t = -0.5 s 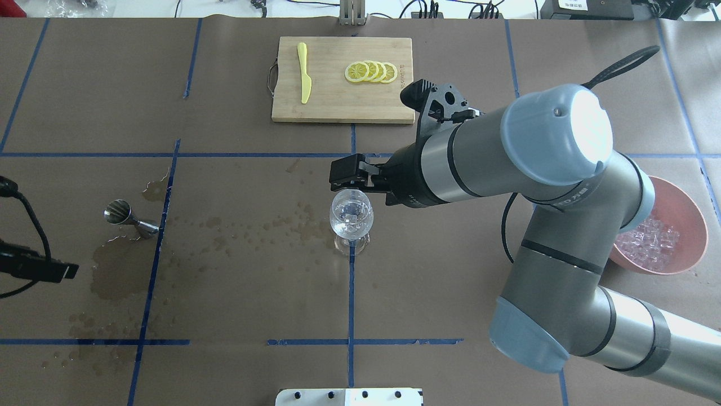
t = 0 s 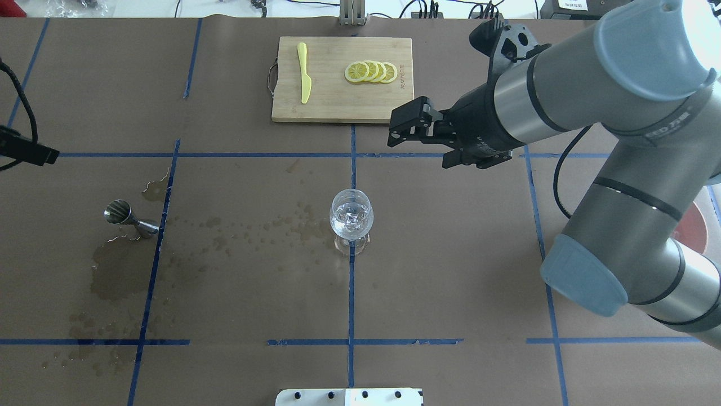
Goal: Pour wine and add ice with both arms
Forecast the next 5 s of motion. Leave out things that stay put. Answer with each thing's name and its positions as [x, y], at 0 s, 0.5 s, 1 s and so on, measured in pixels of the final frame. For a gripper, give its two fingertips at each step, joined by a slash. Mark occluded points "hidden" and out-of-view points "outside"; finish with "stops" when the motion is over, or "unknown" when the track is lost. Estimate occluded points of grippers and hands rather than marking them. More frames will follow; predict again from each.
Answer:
robot's left gripper: outside/[51, 151] outside/[3, 82] outside outside outside outside stops
robot's right gripper: [393, 137]/[443, 157] [486, 104]/[537, 110] [609, 94]/[660, 85] outside outside outside outside stops

